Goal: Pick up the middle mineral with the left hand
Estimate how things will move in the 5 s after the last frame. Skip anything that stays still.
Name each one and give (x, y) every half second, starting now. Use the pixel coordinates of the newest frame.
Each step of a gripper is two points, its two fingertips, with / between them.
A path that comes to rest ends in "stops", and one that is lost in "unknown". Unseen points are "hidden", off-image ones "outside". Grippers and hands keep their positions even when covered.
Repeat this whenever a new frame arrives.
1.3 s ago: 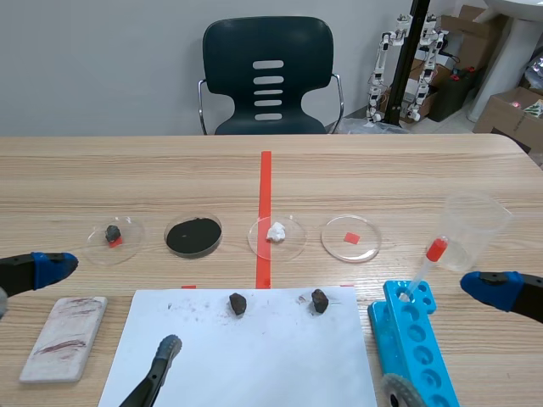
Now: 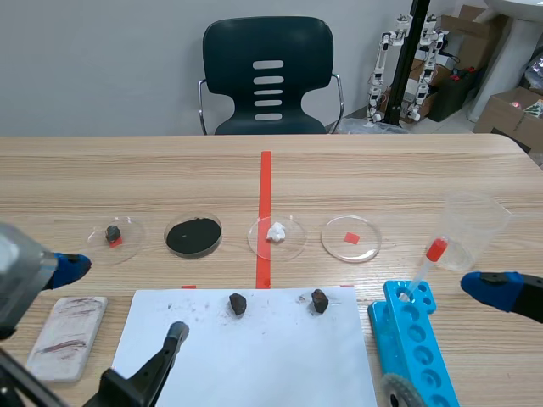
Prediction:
dark mineral rock: (238, 304) (238, 304) hidden (238, 304) hidden hidden hidden hidden hidden (151, 239) (127, 243)
robot's left gripper: (91, 273)/(177, 325) (152, 258)/(231, 285) (143, 282)/(218, 290) (179, 294)/(252, 296) (198, 297)/(266, 301) (207, 297)/(273, 302) (222, 299)/(260, 301) (234, 300)/(246, 301) (220, 277)/(232, 278) (184, 240)/(198, 241) (138, 244)/(153, 249)

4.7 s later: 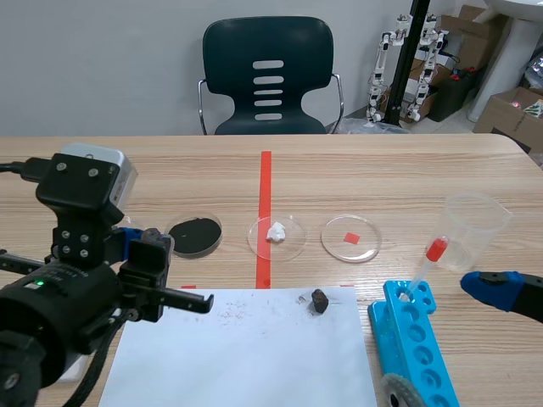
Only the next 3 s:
dark mineral rock: (151, 239) (111, 245) (96, 260) (81, 276) stops
robot's left gripper: (154, 242)/(168, 244) (113, 247)/(128, 253) (80, 269)/(96, 277) stops

